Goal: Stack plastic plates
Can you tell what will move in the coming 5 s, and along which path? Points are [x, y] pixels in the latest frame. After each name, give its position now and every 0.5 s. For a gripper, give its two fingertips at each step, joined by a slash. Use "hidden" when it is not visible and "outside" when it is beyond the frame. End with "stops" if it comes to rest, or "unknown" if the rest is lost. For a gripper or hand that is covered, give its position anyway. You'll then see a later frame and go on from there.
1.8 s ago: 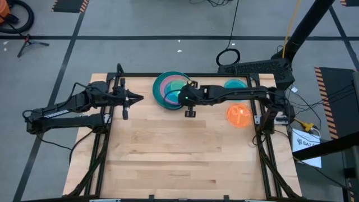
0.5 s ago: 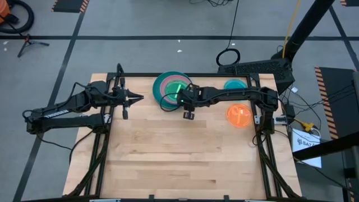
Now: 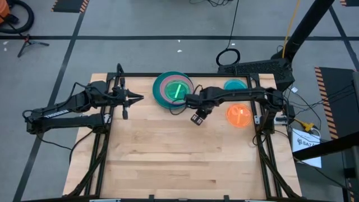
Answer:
translucent orange plate: [239, 115] [239, 115] [239, 115] [239, 115] [239, 115] [239, 115] [238, 115] [238, 116] [228, 108] [202, 96] [183, 92]
robot's right gripper: [202, 114]/[204, 111] [212, 114]/[215, 111] [213, 115]/[215, 111] [230, 119]/[234, 117] [227, 121]/[230, 119] [226, 120]/[229, 118] [227, 120]/[229, 118] [228, 121]/[228, 121] [220, 115]/[220, 115] [200, 105]/[200, 105] [185, 102]/[185, 102]

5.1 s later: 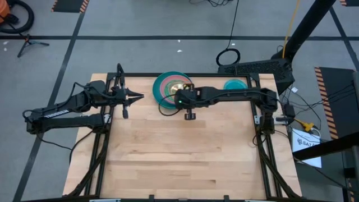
translucent blue plate: [236, 90] [236, 90] [236, 90] [236, 90] [236, 90] [236, 90] [236, 90] [236, 90] [236, 90] [229, 88] [206, 88]
robot's right gripper: [184, 102]/[184, 102] [183, 99]/[183, 99] [181, 99]/[181, 96] [190, 96]/[190, 93] [208, 92]/[210, 89] [224, 94]/[227, 92] [222, 94]/[225, 93] [223, 96]/[226, 94] [224, 94]/[226, 94] [222, 94]/[222, 94] [201, 91]/[201, 91]

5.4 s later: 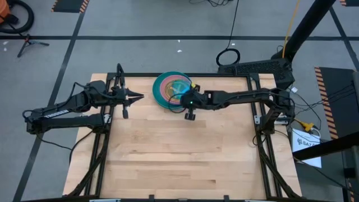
robot's left gripper: [143, 95]/[144, 97] [143, 95]/[144, 97] [143, 95]/[144, 97] [143, 95]/[144, 97] [144, 99]/[144, 100] [148, 114]/[148, 115] [138, 116]/[138, 117] [135, 114]/[135, 115] [140, 116]/[140, 117] [140, 113]/[141, 114] [140, 113]/[141, 114]
robot's right gripper: [183, 100]/[183, 100] [182, 102]/[182, 102] [182, 103]/[182, 100] [179, 108]/[180, 105] [192, 109]/[192, 108] [208, 109]/[208, 108] [217, 109]/[218, 108] [222, 111]/[223, 110] [223, 114]/[223, 113] stops

